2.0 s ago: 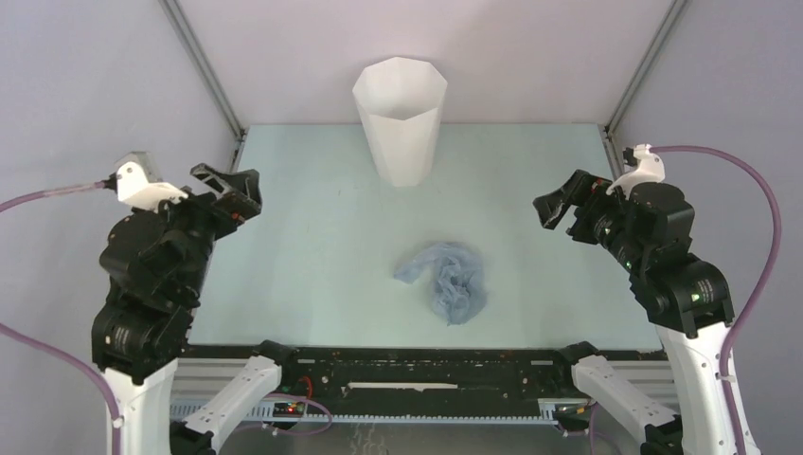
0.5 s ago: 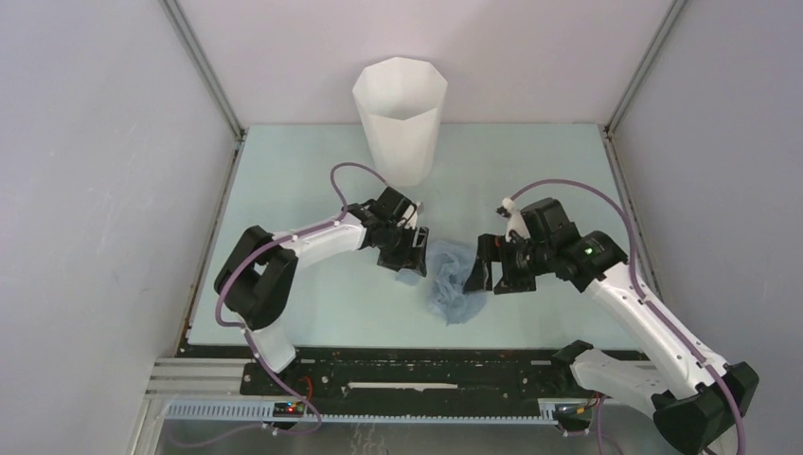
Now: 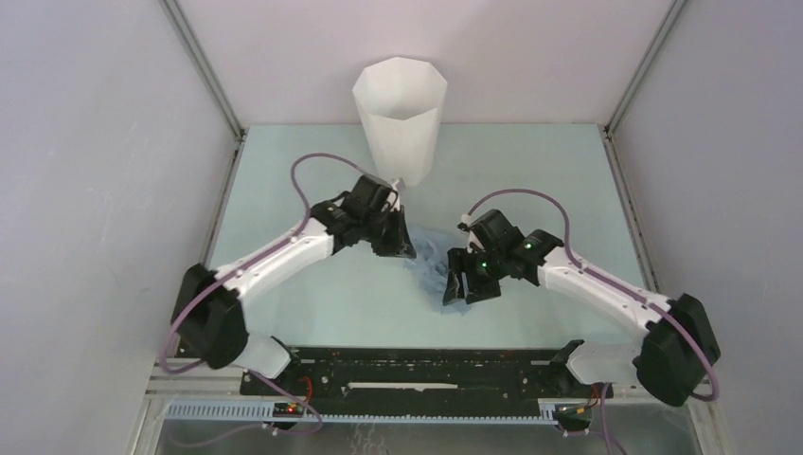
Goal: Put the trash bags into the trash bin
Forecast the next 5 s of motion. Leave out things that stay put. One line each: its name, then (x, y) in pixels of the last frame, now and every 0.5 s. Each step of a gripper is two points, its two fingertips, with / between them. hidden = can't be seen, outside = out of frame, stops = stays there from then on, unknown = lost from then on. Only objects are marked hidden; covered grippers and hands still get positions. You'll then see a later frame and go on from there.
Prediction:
light blue plastic trash bag: (440, 266) (418, 261) (409, 264) (406, 267) (404, 258) (405, 229) (412, 241) (419, 253) (423, 261) stops
robot's left gripper: (415, 255)/(415, 255) (401, 250)/(401, 250) (384, 254)/(384, 254) (374, 258)/(374, 258) (373, 260)/(373, 260) (349, 200)/(349, 200) (344, 289)/(345, 288) (362, 279)/(365, 278) (365, 283)/(367, 283) stops
robot's right gripper: (445, 302)/(467, 301) (466, 255)/(488, 261) (453, 272)/(483, 266) (451, 269)/(470, 278) (433, 277)/(442, 282) (465, 191)/(465, 191) (486, 273)/(486, 273) (471, 290)/(482, 290) (469, 293)/(482, 297) (471, 289)/(482, 294) (467, 277)/(477, 281)

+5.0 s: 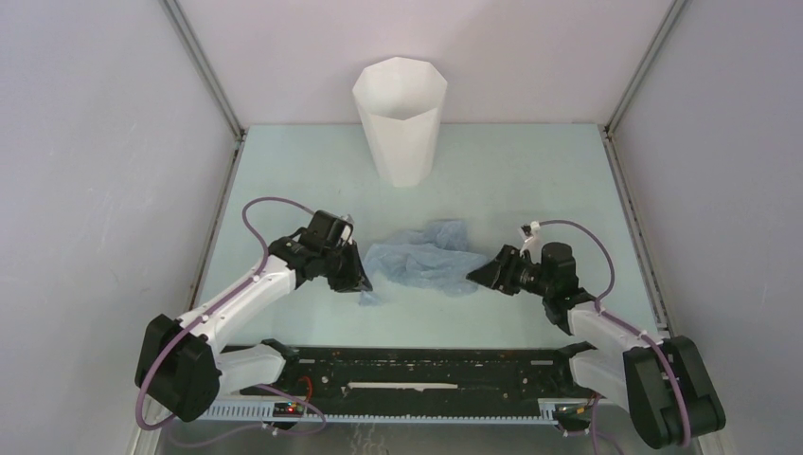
light blue plastic trash bag: (425, 259) (428, 258) (430, 257) (438, 254) (451, 243) (488, 189) (465, 235) (476, 201) (460, 276) (461, 285) (460, 284)
robot's left gripper: (368, 288)/(370, 288) (368, 289)/(370, 288) (363, 294)/(369, 293) (354, 295)/(378, 289) (363, 278)/(363, 278) (354, 166)/(354, 166) (356, 270)/(356, 270) (351, 211)/(366, 207) (362, 246)/(393, 243) (402, 277)/(431, 286) (384, 267)/(416, 277)
robot's right gripper: (468, 274)/(478, 277) (476, 276)/(488, 281) (474, 275)/(474, 275) (483, 273)/(483, 273) (485, 269)/(485, 269) (489, 174)/(489, 174) (482, 288)/(482, 288) (465, 231)/(465, 231) (491, 292)/(491, 292) (502, 298)/(502, 298) (503, 297)/(503, 297)

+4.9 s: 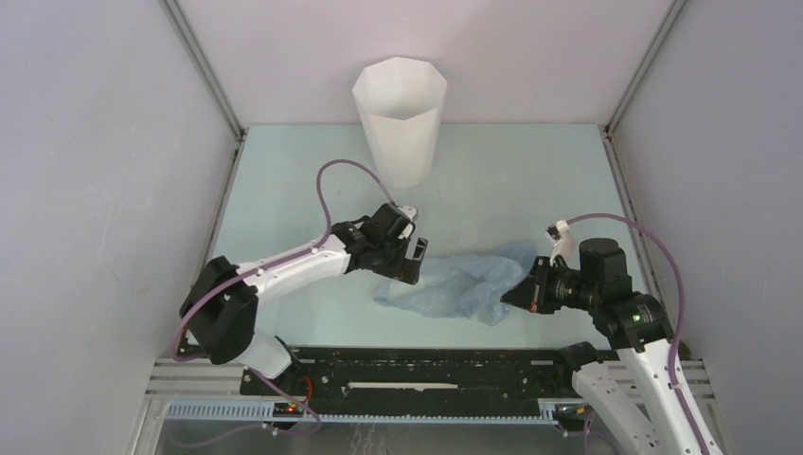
light blue plastic trash bag: (460, 284) (458, 277) (409, 168) (405, 213) (421, 123) (433, 223) (420, 159) (425, 233) (422, 175) (428, 243) (433, 242)
robot's left gripper: (384, 268)/(416, 278) (397, 280)/(405, 282) (364, 137)/(364, 137) (356, 289)/(356, 289) (329, 92)/(329, 92) (360, 272)/(360, 272) (327, 169)/(327, 169) (375, 206)/(375, 206) (366, 229)/(366, 229) (360, 238)/(360, 238) (380, 237)/(380, 237)
robot's right gripper: (503, 297)/(503, 297) (502, 295)/(502, 295) (477, 156)/(477, 156) (473, 317)/(473, 317) (505, 152)/(505, 152) (480, 297)/(480, 297) (488, 215)/(488, 215) (477, 235)/(477, 235) (483, 275)/(483, 275) (485, 274)/(485, 274) (492, 285)/(500, 286)

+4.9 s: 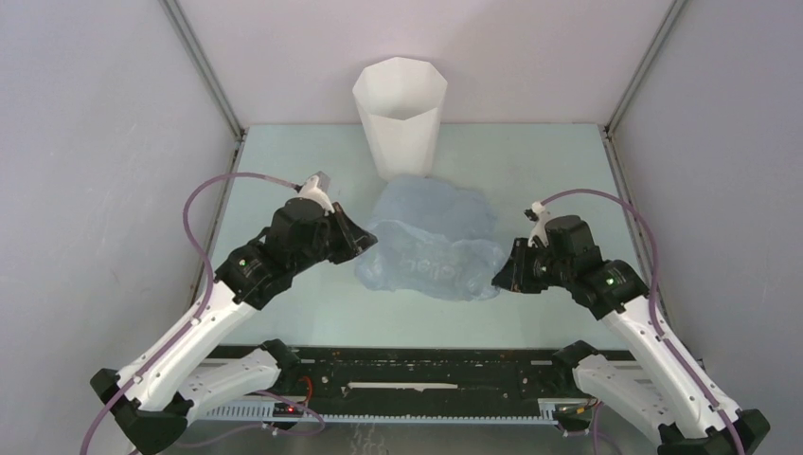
light blue plastic trash bag: (432, 241) (437, 244) (439, 244) (437, 243) (444, 236) (442, 236) (433, 188) (432, 198) (433, 242) (456, 240) (476, 252)
robot's left gripper: (375, 238)/(375, 238) (385, 235)/(385, 235) (390, 231)/(390, 231) (369, 262)/(391, 251) (360, 279)/(393, 275) (362, 276)/(365, 276) (370, 181)/(370, 181) (350, 209)/(350, 209) (373, 209)/(373, 209) (385, 205)/(391, 204) (362, 186)/(392, 177)
robot's right gripper: (494, 281)/(499, 281) (487, 285)/(501, 289) (492, 280)/(503, 287) (500, 270)/(500, 270) (493, 259)/(493, 259) (498, 262)/(498, 262) (497, 226)/(497, 226) (489, 243)/(489, 243) (493, 249)/(493, 249) (536, 250)/(536, 250) (556, 269)/(556, 269)

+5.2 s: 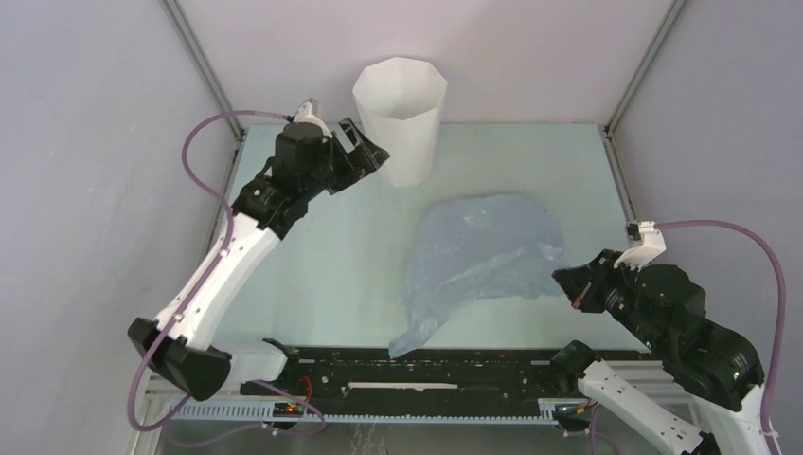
light blue plastic trash bag: (481, 255) (480, 256) (484, 257) (486, 258) (486, 258) (491, 262) stops
white faceted trash bin: (400, 119) (400, 119) (401, 118) (406, 126) (394, 158) (392, 187) (398, 195) stops
robot's left gripper: (358, 170)/(386, 153) (370, 128)/(388, 103) (368, 128)/(378, 110) (360, 125)/(360, 125) (333, 152)/(333, 152) (333, 199)/(333, 199) (328, 202)/(362, 189) (326, 248)/(359, 244) (378, 294)/(412, 312) (428, 313)/(457, 337) (438, 322)/(449, 330)
robot's right gripper: (557, 271)/(557, 271) (552, 270)/(552, 270) (564, 265)/(564, 265) (565, 264)/(565, 264) (566, 264)/(566, 264) (569, 263)/(569, 263) (566, 264)/(566, 264) (554, 254)/(554, 254) (539, 246)/(539, 246) (537, 246)/(537, 246) (544, 249)/(544, 249)

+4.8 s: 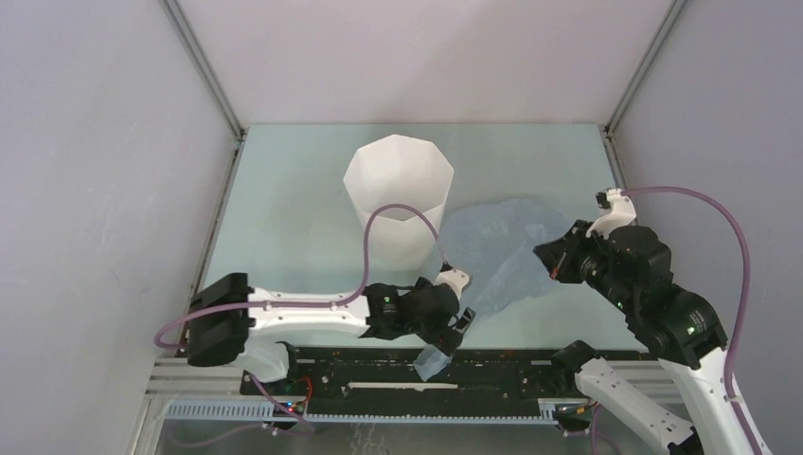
light blue plastic trash bag: (492, 265) (502, 264) (470, 245) (443, 232) (446, 230) (448, 227) (449, 221) (432, 218) (411, 207) (420, 180) (429, 153)
robot's left gripper: (430, 319)/(459, 341) (464, 294)/(464, 294) (465, 159)/(465, 159) (412, 120)/(412, 120) (417, 116)/(417, 116) (422, 106)/(422, 106) (415, 97)/(415, 97) (395, 114)/(395, 114) (295, 80)/(295, 80) outside (395, 32)/(395, 32)
robot's right gripper: (538, 247)/(538, 247) (564, 258)/(564, 258) (620, 240)/(622, 240) (555, 246)/(573, 245) (532, 237)/(530, 247) (557, 239)/(542, 256) (564, 241)/(555, 247) (540, 225)/(540, 225) (491, 208)/(491, 208) (433, 93)/(433, 93) (490, 151)/(490, 151)

